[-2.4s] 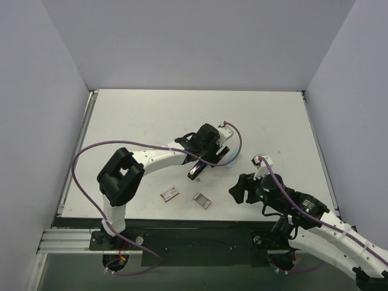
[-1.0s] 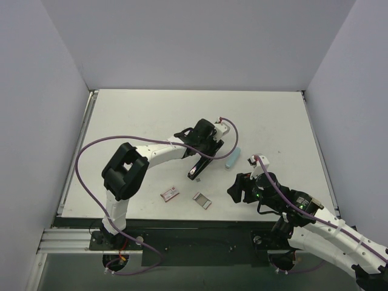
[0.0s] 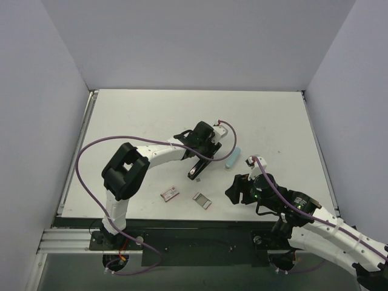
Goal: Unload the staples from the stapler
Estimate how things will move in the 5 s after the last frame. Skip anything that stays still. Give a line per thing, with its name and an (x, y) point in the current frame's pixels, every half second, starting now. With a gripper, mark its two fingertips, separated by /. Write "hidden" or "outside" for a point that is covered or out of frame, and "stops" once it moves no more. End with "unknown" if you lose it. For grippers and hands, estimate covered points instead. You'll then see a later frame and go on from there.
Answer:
black stapler: (204, 162) (202, 163) (206, 174) (207, 185) (207, 195) (207, 201) (207, 203) (207, 204) (206, 204) (205, 204) (201, 202)
robot's left gripper: (204, 152)/(211, 158) (205, 154)/(210, 158) (213, 158)/(217, 163) (216, 172)/(218, 178) (215, 183)/(216, 189) (217, 188)/(216, 195) (217, 190)/(216, 197) (215, 191)/(214, 198) (215, 190)/(214, 197) (214, 190)/(213, 197) (207, 180)/(207, 188)
robot's right gripper: (226, 192)/(237, 190) (226, 193)/(235, 191) (229, 187)/(237, 184) (227, 184)/(233, 178) (221, 195)/(226, 186) (218, 196)/(221, 188) (217, 197)/(218, 195) (216, 199)/(217, 196) (216, 198)/(217, 196) (215, 199)/(215, 197) (218, 211)/(218, 209)

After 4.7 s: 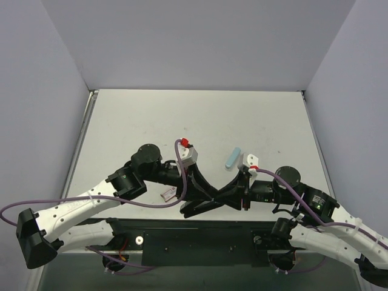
black stapler: (204, 204) (199, 201) (203, 195) (205, 188) (205, 183) (205, 178) (203, 175) (202, 166) (201, 155) (201, 147) (201, 146)
robot's left gripper: (213, 189)/(212, 196) (208, 180)/(208, 188) (211, 177)/(211, 184) (211, 170)/(213, 178) (210, 165)/(214, 172) (211, 159)/(215, 165) (208, 154)/(214, 159) (206, 145)/(212, 149) (205, 131)/(210, 134) (209, 115)/(215, 117) (211, 115)/(217, 118)
robot's right gripper: (214, 198)/(215, 196) (218, 212)/(218, 210) (221, 199)/(222, 197) (221, 192)/(226, 184) (223, 170)/(223, 170) (217, 166)/(217, 166) (213, 164)/(213, 164) (207, 162)/(207, 162) (205, 161)/(205, 161) (199, 163)/(199, 163) (196, 159)/(196, 159)

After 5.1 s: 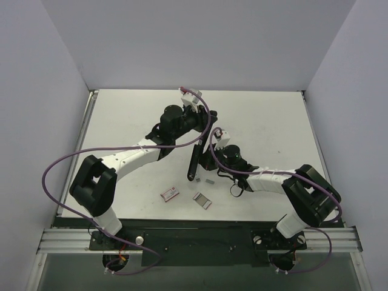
black stapler: (201, 146) (200, 144) (199, 144) (196, 149) (192, 150) (191, 150) (191, 156) (192, 164) (194, 173) (198, 181) (206, 182)
robot's left gripper: (211, 115)/(217, 117) (208, 109)/(214, 112) (202, 111)/(207, 114) (196, 119)/(202, 122) (188, 118)/(194, 120) (182, 118)/(188, 119) (179, 128)/(184, 128) (188, 146)/(192, 147) (197, 155)/(199, 158) (204, 164)/(204, 169) (214, 168)/(213, 175)
robot's right gripper: (196, 159)/(196, 159) (199, 156)/(199, 156) (206, 155)/(206, 155) (218, 156)/(218, 156) (217, 176)/(217, 176) (206, 190)/(206, 190) (211, 172)/(211, 172) (215, 162)/(215, 162) (220, 172)/(220, 172) (205, 182)/(205, 182) (206, 186)/(206, 186)

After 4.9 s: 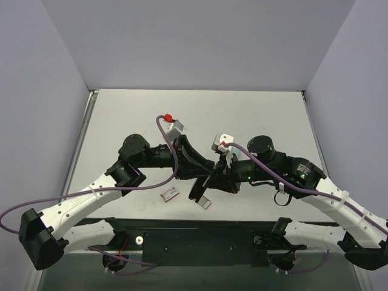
black stapler: (204, 181) (211, 183) (205, 158) (199, 144) (196, 136) (194, 139) stops
robot's left gripper: (213, 168)/(213, 174) (218, 168)/(219, 175) (210, 142)/(215, 147) (199, 130)/(205, 133) (197, 126)/(203, 127) (192, 126)/(203, 130) (187, 121)/(203, 126) (169, 131)/(187, 135) (156, 151)/(173, 155) (159, 158)/(175, 163) (160, 158)/(176, 164)
robot's right gripper: (206, 185)/(206, 185) (217, 186)/(217, 186) (230, 180)/(230, 180) (235, 178)/(235, 178) (234, 180)/(234, 180) (232, 182)/(232, 182) (225, 180)/(231, 178) (217, 183)/(223, 180) (207, 208)/(212, 206) (202, 211)/(207, 210) (202, 206)/(207, 205)

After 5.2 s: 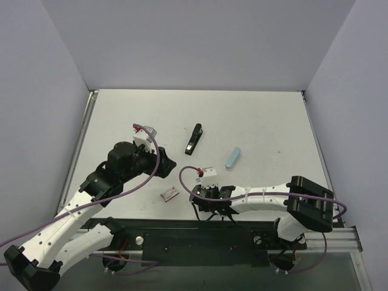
robot's right gripper: (203, 203)/(208, 202) (202, 197)/(207, 195) (207, 195)/(212, 193) (213, 179)/(219, 177) (217, 185)/(223, 182) (215, 186)/(220, 184) (210, 183)/(216, 181) (208, 180)/(211, 179) (206, 182)/(209, 180) (207, 182)/(209, 181) (211, 183)/(212, 183)

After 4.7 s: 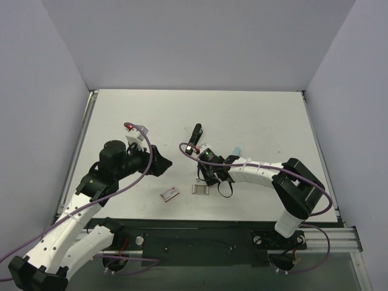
robot's right gripper: (208, 182)/(209, 181) (212, 182)/(213, 181) (205, 187)/(206, 187) (203, 187)/(204, 187) (199, 188)/(200, 188) (200, 187)/(201, 187) (203, 188)/(204, 188) (203, 188)/(204, 188) (203, 188)/(205, 188) (204, 187)/(207, 187) (201, 177)/(207, 177)

